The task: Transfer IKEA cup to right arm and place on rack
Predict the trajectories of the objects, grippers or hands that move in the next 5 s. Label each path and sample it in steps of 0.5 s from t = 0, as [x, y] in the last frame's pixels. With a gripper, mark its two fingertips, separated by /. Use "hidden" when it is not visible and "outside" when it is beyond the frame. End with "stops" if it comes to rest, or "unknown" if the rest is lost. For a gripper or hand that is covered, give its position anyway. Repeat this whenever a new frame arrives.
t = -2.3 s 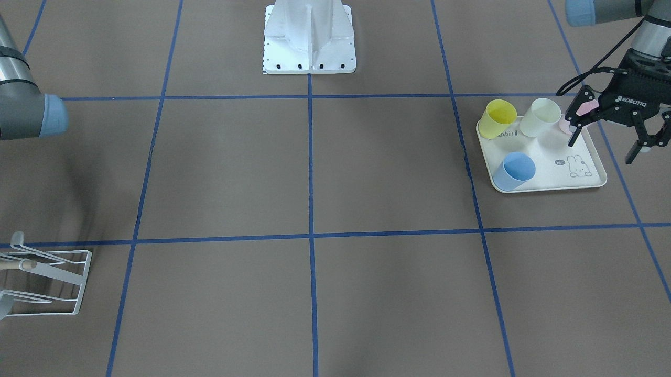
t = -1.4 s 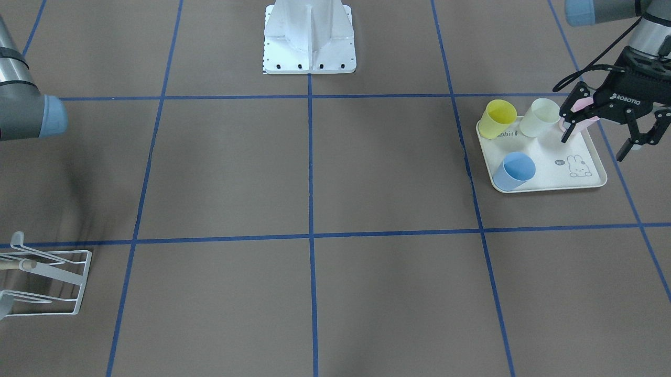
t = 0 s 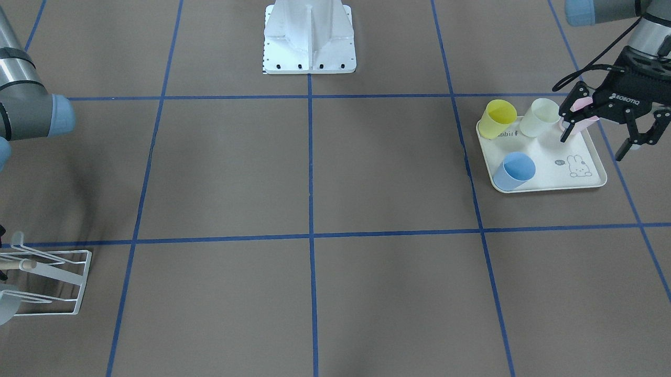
light blue cup: [514, 172] [514, 172] [514, 172] [514, 172] [514, 172] [514, 172] [514, 172] [514, 172] [512, 170] [518, 165] [478, 134]
robot's left gripper: [615, 158]/[564, 141] [615, 158]/[564, 141] [614, 158]/[564, 141] [613, 162]/[564, 145] [604, 170]/[558, 156] [564, 182]/[526, 169] [548, 179]/[517, 167] [537, 177]/[522, 171] [530, 174]/[529, 173] [538, 169]/[537, 169] [521, 145]/[520, 145]
robot's right gripper: outside outside outside [13, 222]/outside [97, 178]/[44, 209] [124, 167]/[75, 199] [132, 166]/[85, 197] [135, 165]/[90, 197] [138, 165]/[93, 197] [146, 171]/[105, 203] [176, 175]/[143, 208]

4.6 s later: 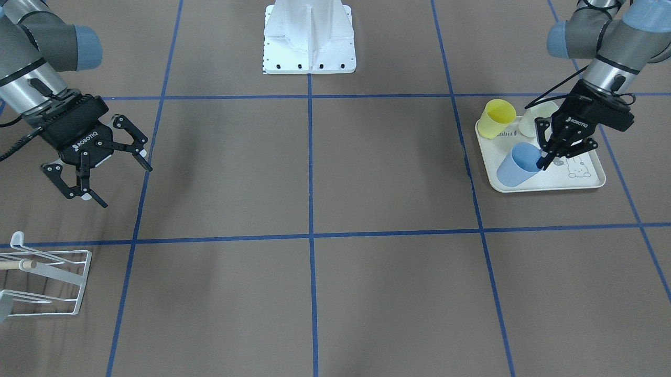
light blue cup: [520, 164] [468, 127] [415, 98] [358, 90] [331, 89] [327, 93] [323, 97] [321, 98] [320, 98] [319, 98] [301, 123]
robot's left gripper: [540, 167]/[539, 167] [510, 138]/[510, 138] [425, 97]/[425, 97] [366, 88]/[366, 87] [355, 101]/[354, 100] [349, 102]/[348, 101] [345, 107]/[344, 107] [341, 108]/[341, 107] [341, 108]/[341, 108] [344, 111]/[334, 103] [374, 125]/[346, 103]
robot's right gripper: [150, 172]/[110, 204] [183, 174]/[152, 207] [253, 166]/[227, 198] [301, 129]/[282, 161] [316, 103]/[300, 136] [318, 93]/[305, 127] [319, 92]/[305, 125] [319, 93]/[306, 125] [319, 97]/[308, 124] [319, 99]/[310, 123] [309, 115]/[298, 140]

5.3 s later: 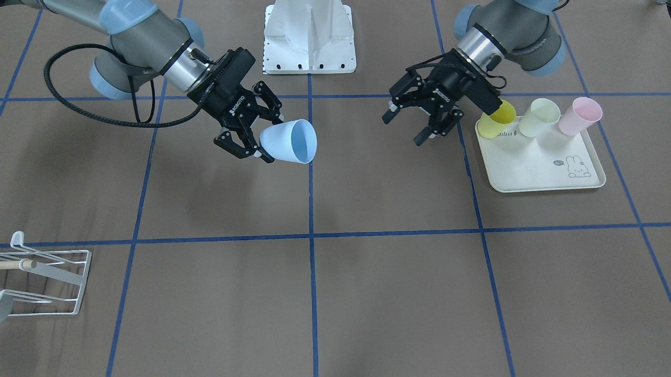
light blue cup: [288, 141] [186, 184] [83, 227] hidden hidden [0, 299] [0, 302] [0, 306] [0, 310] [0, 307] [1, 301]
robot's left gripper: [417, 143]/[388, 122] [519, 161]/[480, 145] [606, 143]/[560, 122] [616, 140]/[570, 118] stops
robot's right gripper: [286, 136]/[271, 160] [208, 172]/[185, 197] [90, 212]/[61, 241] outside outside outside outside outside outside outside outside

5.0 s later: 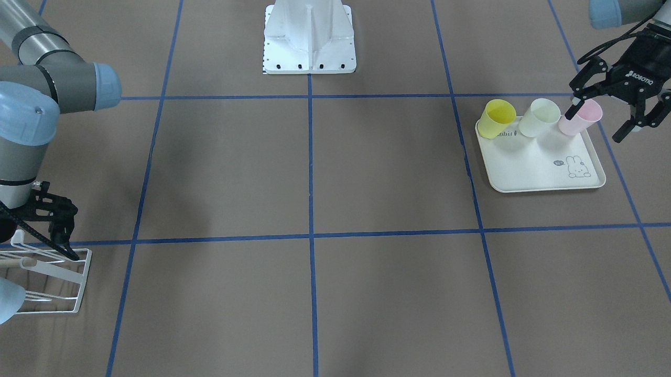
light blue cup: [1, 301] [1, 297] [0, 294] [1, 291] [4, 289] [12, 289] [23, 290] [29, 290] stops
white wire cup rack: [38, 275] [38, 275] [38, 275] [38, 275] [38, 275] [39, 271] [40, 265] stops
robot's left gripper: [613, 140]/[568, 119] [612, 139]/[567, 119] [611, 139]/[567, 119] [611, 139]/[566, 119] [611, 140]/[567, 119] [611, 140]/[567, 119] [611, 140]/[567, 119] [612, 140]/[568, 119] [601, 144]/[559, 125] [581, 144]/[541, 130] [585, 130]/[547, 119]
robot's right gripper: outside outside outside outside outside outside outside [15, 262]/outside [93, 211]/[45, 251] [183, 166]/[139, 202] [202, 160]/[161, 195]

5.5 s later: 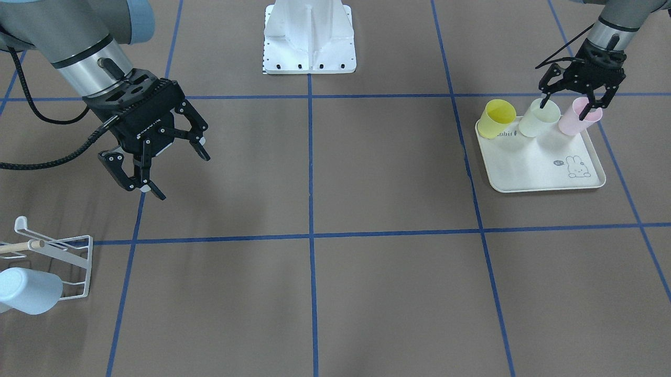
cream white cup: [539, 117] [538, 118] [537, 119] [538, 119] [553, 117] [568, 116] [515, 97] [448, 76] [382, 54] [362, 64] [344, 76]
robot's left gripper: [579, 119]/[543, 108] [573, 116]/[541, 106] [559, 123]/[544, 118] [550, 128]/[546, 126] [565, 129]/[564, 129] [593, 127]/[592, 126] [545, 102]/[544, 100] [471, 70]/[470, 69] [399, 70]/[397, 68] [360, 83]/[358, 81] [351, 90]/[350, 89]
robot's right gripper: [204, 160]/[164, 195] [203, 162]/[163, 196] [202, 162]/[162, 197] [202, 162]/[162, 197] [204, 161]/[165, 196] [228, 166]/[195, 202] [249, 171]/[226, 208] [281, 149]/[263, 184] [306, 114]/[292, 147] [319, 96]/[306, 128] [323, 90]/[310, 122]

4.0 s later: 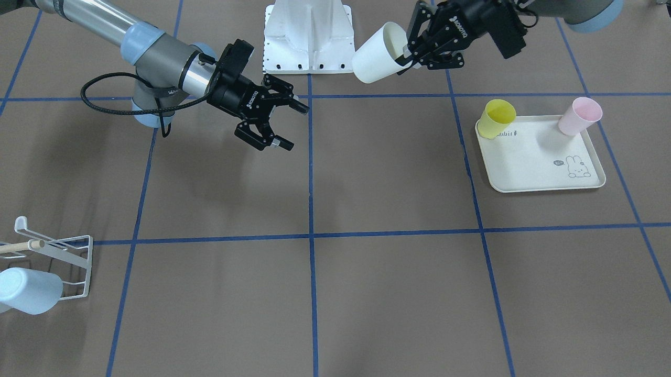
cream white cup: [380, 53] [361, 65] [343, 76] [331, 84] [329, 86] [327, 88] [326, 89] [325, 90] [325, 90] [307, 100] [279, 115]
robot's left gripper: [397, 70]/[395, 69] [359, 83]/[358, 81] [351, 90]/[350, 89] [346, 96]/[344, 95] [342, 99]/[340, 98] [341, 100]/[339, 99] [341, 101]/[339, 100] [341, 102]/[339, 101] [341, 102]/[335, 97] [367, 113]/[337, 89] [428, 128]/[393, 104]
robot's right gripper: [307, 113]/[292, 146] [319, 96]/[306, 128] [323, 90]/[310, 122] [323, 86]/[312, 119] [324, 86]/[312, 118] [324, 86]/[312, 118] [325, 92]/[316, 116] [325, 92]/[316, 115] [323, 93]/[315, 116] [319, 95]/[310, 119] [287, 107]/[275, 129]

